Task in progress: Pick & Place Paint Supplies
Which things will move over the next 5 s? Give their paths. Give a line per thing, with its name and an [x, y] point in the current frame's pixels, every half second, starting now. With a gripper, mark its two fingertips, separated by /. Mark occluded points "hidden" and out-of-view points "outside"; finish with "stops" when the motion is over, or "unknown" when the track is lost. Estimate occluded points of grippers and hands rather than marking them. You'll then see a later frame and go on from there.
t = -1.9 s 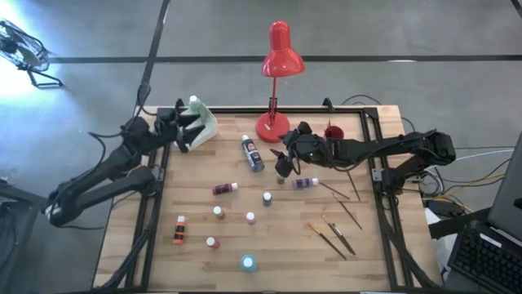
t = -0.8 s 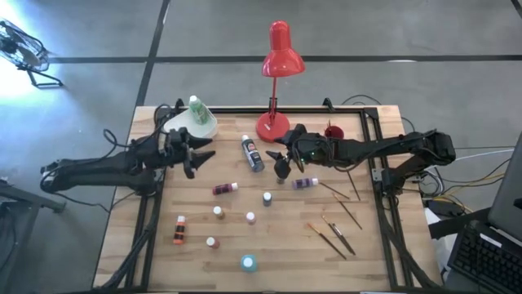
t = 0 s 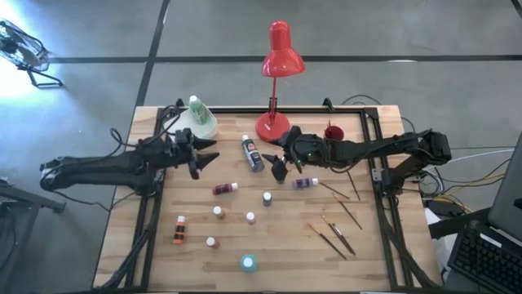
large dark gray paint bottle: [253, 154] [253, 154] [253, 154] [253, 154] [253, 154] [253, 154] [252, 154] [251, 155] [250, 154] [244, 150] [240, 145]
robot's left gripper: [216, 142]/[219, 153] [223, 146]/[227, 157] [225, 143]/[229, 152] [232, 135]/[238, 145] [239, 140]/[243, 154] [250, 144]/[245, 156] [253, 153]/[245, 163] [257, 156]/[248, 165] [257, 159]/[249, 166] [255, 151]/[251, 157] [254, 146]/[250, 152]
robot's right gripper: [262, 154]/[269, 143] [263, 154]/[268, 143] [263, 153]/[268, 143] [270, 155]/[278, 147] [276, 152]/[283, 144] [281, 154]/[289, 144] [289, 156]/[296, 145] [290, 154]/[296, 144] [292, 156]/[299, 146] [293, 156]/[299, 146] [289, 152]/[295, 143]

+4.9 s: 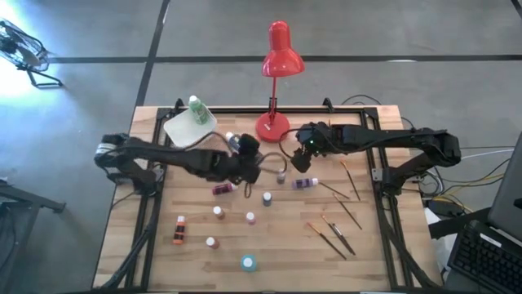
large dark gray paint bottle: [240, 147] [240, 137] [250, 144] [261, 151] [268, 154] [268, 150] [269, 148] [280, 146] [278, 150] [268, 156] [260, 159]
robot's left gripper: [255, 148]/[252, 155] [250, 142]/[245, 145] [255, 157]/[249, 156] [272, 165]/[267, 162] [277, 166]/[273, 162] [277, 164]/[273, 160] [277, 163]/[272, 160] [255, 145]/[262, 160] [245, 141]/[248, 159] [241, 135]/[245, 154] [247, 136]/[249, 154]
robot's right gripper: [294, 152]/[300, 143] [277, 142]/[283, 132] [271, 137]/[272, 128] [274, 146]/[271, 137] [270, 151]/[265, 141] [262, 154]/[258, 143] [260, 150]/[259, 144] [274, 140]/[274, 133] [269, 154]/[269, 145] [261, 158]/[261, 149] [251, 164]/[251, 155]

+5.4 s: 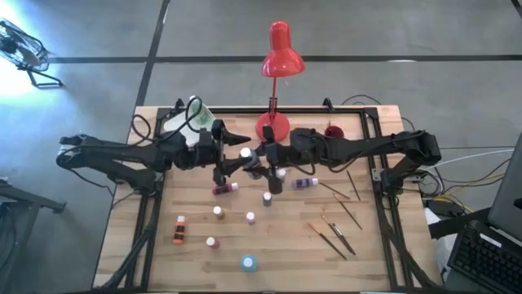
large dark gray paint bottle: [251, 163] [247, 160] [244, 158] [236, 152] [214, 137] [191, 122] [188, 119] stops
robot's left gripper: [250, 139]/[252, 156] [251, 145]/[251, 157] [251, 149]/[251, 157] [231, 125]/[234, 132] [198, 108]/[204, 111] [177, 104]/[184, 104] [177, 102]/[183, 102] [178, 102]/[184, 101] [180, 102]/[186, 101] [179, 101]/[191, 100] [172, 91]/[184, 91]
robot's right gripper: [243, 169]/[243, 159] [241, 168]/[240, 158] [242, 168]/[241, 159] [264, 164]/[266, 145] [279, 160]/[286, 142] [288, 147]/[297, 131] stops

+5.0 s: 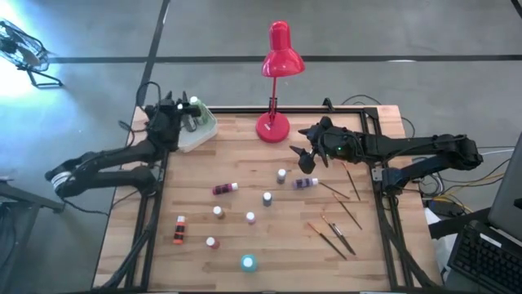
robot's left gripper: [172, 91]/[184, 91] [208, 112]/[214, 122] [220, 139]/[222, 151] [230, 183]/[228, 196] [238, 215]/[234, 228] [243, 234]/[238, 248] [237, 251]/[231, 265] [231, 257]/[228, 271] [233, 260]/[230, 274] [238, 251]/[232, 272] [240, 247]/[236, 268]

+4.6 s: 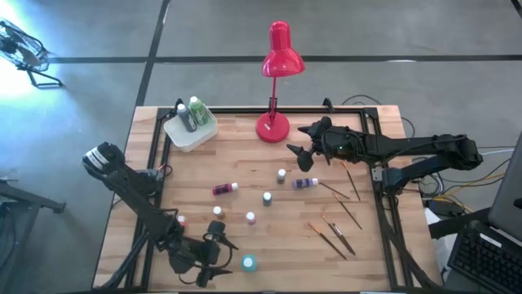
large turquoise paint bottle: [249, 263] [249, 263] [249, 263] [249, 263] [249, 263] [247, 251] [242, 221] [236, 192] [233, 174] stops
robot's left gripper: [237, 249]/[232, 272] [243, 248]/[238, 270] [250, 252]/[245, 272] [256, 256]/[249, 276] [258, 257]/[251, 276] [253, 259]/[249, 269] [242, 206]/[243, 218] [239, 167]/[242, 178] stops
robot's right gripper: [287, 145]/[297, 130] [287, 145]/[297, 130] [287, 145]/[297, 130] [287, 145]/[297, 130] [287, 145]/[297, 130] [288, 144]/[297, 130] [283, 171]/[286, 154] [273, 184]/[275, 163] [258, 188]/[260, 167] [250, 188]/[252, 165] [233, 192]/[235, 168]

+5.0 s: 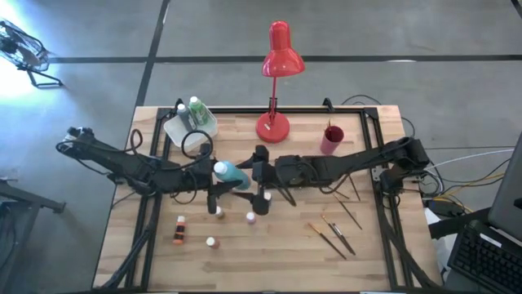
large turquoise paint bottle: [232, 175] [236, 177] [241, 179] [244, 181] [244, 182] [244, 181] [239, 174] [235, 168] [224, 157] [203, 141] [182, 124]
robot's left gripper: [239, 168]/[241, 179] [240, 169]/[242, 180] [233, 166]/[235, 188] [232, 165]/[233, 187] [237, 167]/[237, 188] [237, 167]/[237, 188] [242, 175]/[242, 184] [236, 168]/[236, 177] [210, 132]/[214, 138] [188, 113]/[194, 116] [175, 115]/[181, 117]
robot's right gripper: [233, 192]/[235, 168] [229, 184]/[231, 173] [244, 184]/[245, 173] [246, 190]/[247, 180] [246, 190]/[247, 180] [246, 190]/[247, 180] [247, 191]/[247, 181] [247, 194]/[247, 178] [259, 200]/[261, 177] [276, 180]/[283, 163] [297, 164]/[306, 151]

